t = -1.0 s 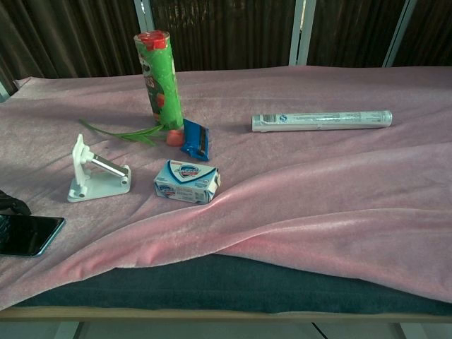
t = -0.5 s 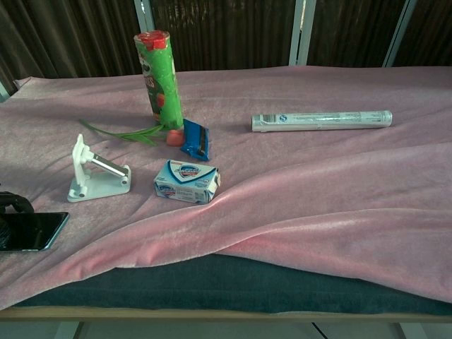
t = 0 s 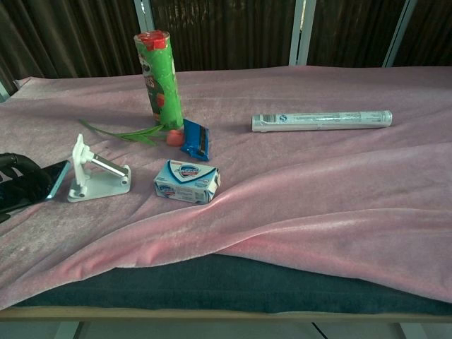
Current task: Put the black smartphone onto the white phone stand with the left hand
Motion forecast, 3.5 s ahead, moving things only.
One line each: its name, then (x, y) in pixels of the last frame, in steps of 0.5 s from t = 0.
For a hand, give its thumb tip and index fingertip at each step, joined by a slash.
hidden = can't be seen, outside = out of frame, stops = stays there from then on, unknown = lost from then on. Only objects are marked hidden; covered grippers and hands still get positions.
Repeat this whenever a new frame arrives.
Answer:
black smartphone with blue back: (17, 191) (28, 121) (59, 115) (64, 119) (71, 133) (72, 142) stops
left hand: (8, 217)/(42, 172) (25, 153)/(42, 118) (60, 143)/(74, 116) (67, 145)/(83, 119) (73, 157)/(88, 132) (74, 166)/(88, 141) (77, 168)/(90, 143) (74, 173)/(77, 128)

